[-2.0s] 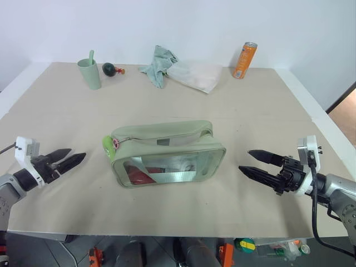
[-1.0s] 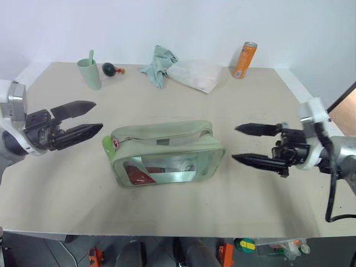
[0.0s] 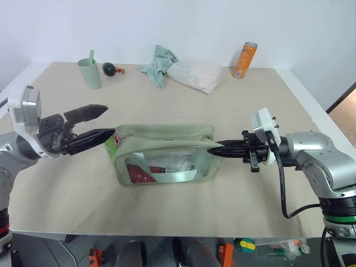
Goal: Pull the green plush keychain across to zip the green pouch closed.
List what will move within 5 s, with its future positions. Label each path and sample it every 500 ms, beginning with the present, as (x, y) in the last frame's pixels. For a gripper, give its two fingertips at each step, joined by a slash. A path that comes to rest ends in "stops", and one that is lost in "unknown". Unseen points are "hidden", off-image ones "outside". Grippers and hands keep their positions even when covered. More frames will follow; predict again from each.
green zippered pouch: (165, 154) (180, 134) (178, 136) (180, 137) stops
green plush keychain: (112, 146) (128, 126) (126, 121) (133, 119) (133, 119) (133, 119) (133, 119) (133, 119) (133, 119) (135, 119) (136, 117)
left gripper: (108, 107)/(116, 130) (106, 101)/(113, 121) (105, 98)/(112, 117) (103, 96)/(111, 113) (112, 103)/(119, 122) (122, 110)/(126, 132) (127, 113)/(131, 136) (122, 117)/(130, 131) (118, 118)/(131, 126) (134, 125)/(135, 128) (135, 121)/(136, 123)
right gripper: (212, 144)/(207, 150) (222, 117)/(217, 123) (216, 126)/(211, 132) (211, 122)/(208, 136) (216, 126)/(213, 139) (221, 130)/(217, 142) (226, 135)/(221, 141) (226, 137)/(221, 143) stops

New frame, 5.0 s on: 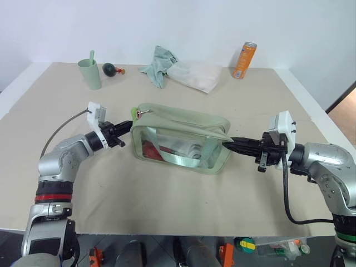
green plush keychain: (136, 117) (158, 108) (166, 110) (166, 111) (167, 111) (167, 112) (169, 113) (170, 112) (171, 111) (172, 111) (198, 95)
left gripper: (135, 121)/(136, 123) (153, 103)/(155, 105) (144, 81)/(153, 88) (123, 102)/(132, 114) (132, 129)/(137, 137) (135, 133)/(138, 134) (136, 133)/(139, 135) (138, 133)/(140, 135) stops
right gripper: (226, 139)/(222, 144) (225, 139)/(221, 144) (225, 139)/(220, 144) (224, 139)/(219, 144) (224, 139)/(219, 144) (229, 132)/(222, 144) (220, 103)/(210, 126) (191, 81)/(182, 104) (176, 92)/(171, 109) (171, 101)/(169, 106) (199, 84)/(196, 89)

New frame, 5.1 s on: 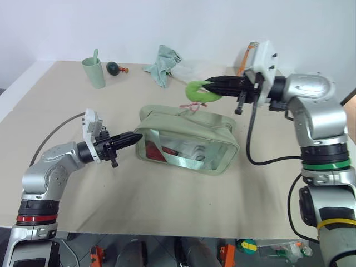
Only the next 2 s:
green plush keychain: (204, 92) (243, 113) (256, 135) (240, 151) (239, 159)
right gripper: (204, 80)/(201, 86) (244, 102)/(241, 107) (255, 126)/(252, 130) (237, 137)/(235, 146) (239, 136)/(235, 151)

